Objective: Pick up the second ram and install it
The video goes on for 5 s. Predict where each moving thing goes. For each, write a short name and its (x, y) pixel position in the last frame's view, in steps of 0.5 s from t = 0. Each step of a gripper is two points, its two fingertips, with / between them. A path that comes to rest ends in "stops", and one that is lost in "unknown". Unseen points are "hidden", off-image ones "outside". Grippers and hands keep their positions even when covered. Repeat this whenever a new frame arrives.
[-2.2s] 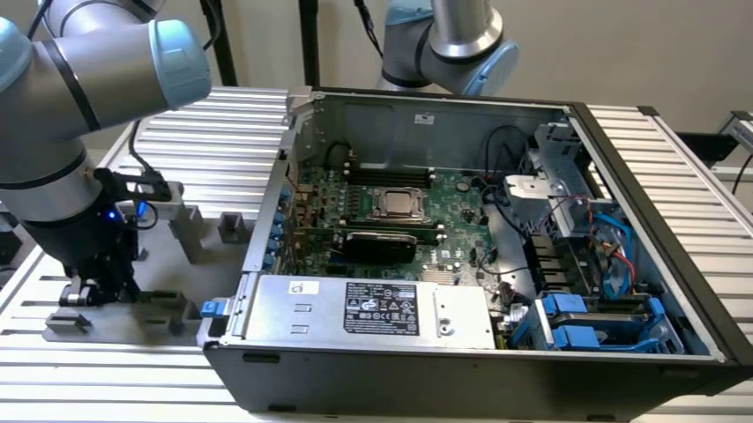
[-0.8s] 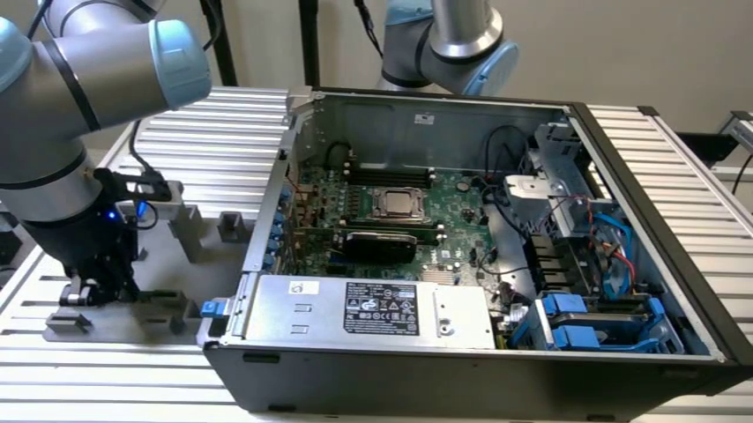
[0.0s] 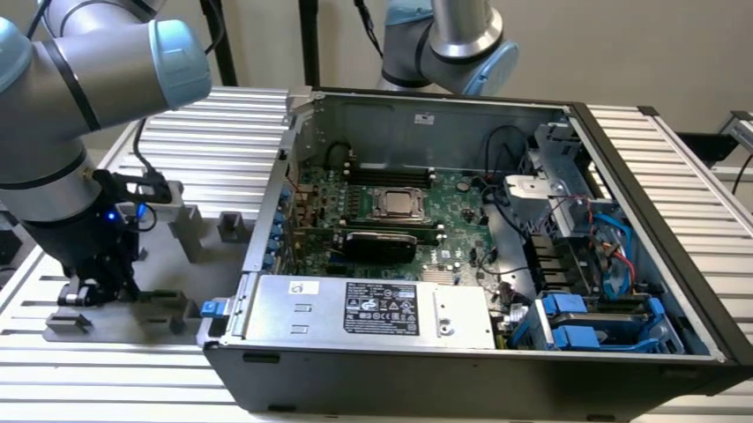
green RAM stick: (124, 298) (124, 298) (122, 296) (118, 290) (112, 281) (105, 271) (98, 260) (94, 248) (98, 234) (102, 221) (106, 207)
gripper: (128, 297)/(127, 299) (128, 297)/(127, 299) (126, 295)/(125, 297) (122, 289)/(121, 291) (115, 279)/(114, 282) (108, 268)/(106, 270) (100, 256)/(98, 259) (93, 243)/(92, 246) (93, 230)/(91, 232) (99, 215)/(98, 218) (114, 200)/(112, 203)

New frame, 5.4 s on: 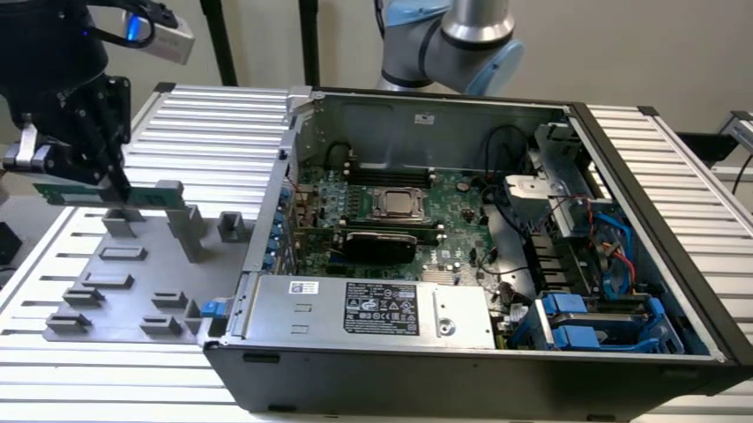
green RAM stick: (109, 196) (129, 188) (151, 181) (170, 177) (188, 172) (210, 169) (234, 167) (257, 164) (276, 160) (291, 154) (305, 149)
gripper: (128, 191)/(127, 193) (149, 183)/(148, 185) (169, 176)/(168, 179) (188, 172)/(187, 174) (208, 169)/(207, 171) (228, 166)/(227, 169) (250, 164)/(249, 167) (271, 162)/(271, 164) (291, 159)/(291, 161) (309, 153)/(308, 155) (322, 147)/(322, 149)

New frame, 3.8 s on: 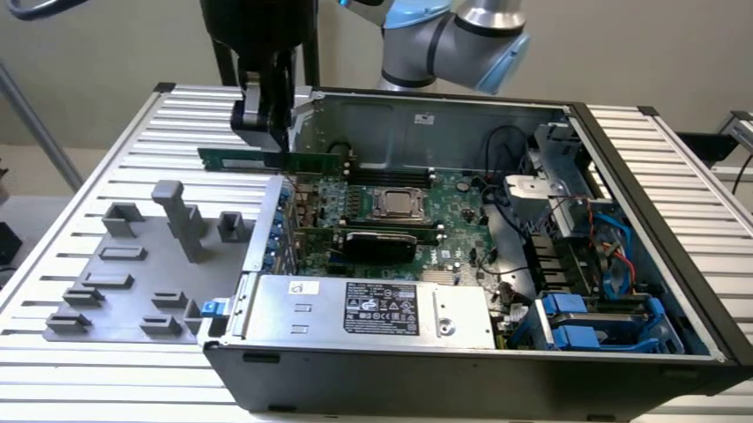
green RAM stick: (271, 162) (285, 157) (300, 151) (314, 146) (326, 140) (338, 136) (353, 135) (369, 140) (384, 145) (395, 150) (400, 154)
gripper: (284, 160)/(283, 162) (302, 155)/(302, 158) (317, 149)/(317, 151) (328, 143)/(328, 145) (338, 138)/(338, 140) (348, 134)/(347, 136) (362, 136)/(362, 138) (378, 141)/(378, 142) (394, 147)/(394, 149) (404, 152)/(404, 154) (406, 156)/(406, 157)

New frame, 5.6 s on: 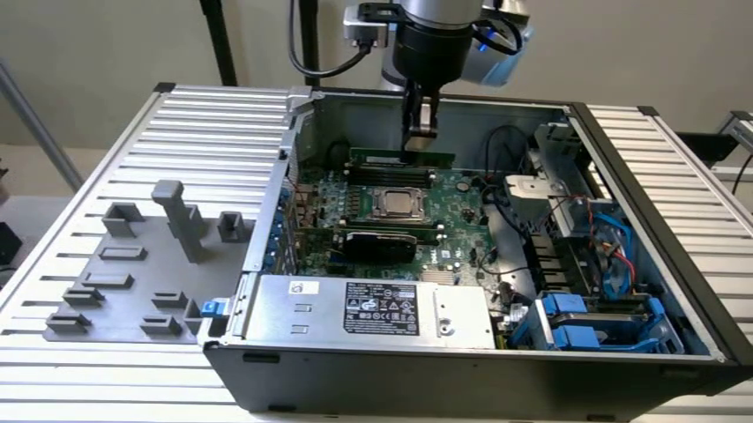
green RAM stick: (402, 159) (402, 162) (402, 164) (402, 166) (402, 166) (401, 167) (399, 170) (396, 175) (394, 179) (394, 184) (394, 189)
gripper: (408, 161)/(408, 162) (408, 165)/(409, 166) (408, 167)/(409, 169) (408, 168)/(409, 169) (408, 168)/(409, 169) (408, 168)/(409, 170) (404, 172)/(404, 174) (401, 177)/(401, 178) (401, 181)/(401, 183) (400, 187)/(400, 188) (400, 192)/(400, 194)

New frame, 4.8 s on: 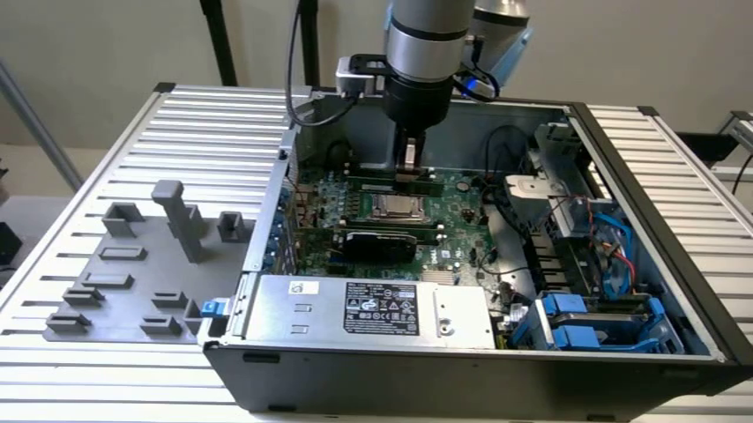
green RAM stick: (394, 187) (394, 193) (394, 199) (394, 205) (394, 211) (394, 216) stops
gripper: (400, 190)/(400, 191) (400, 195)/(400, 197) (400, 202)/(400, 204) (400, 208)/(400, 210) (399, 213)/(399, 215) (398, 217)/(398, 218) stops

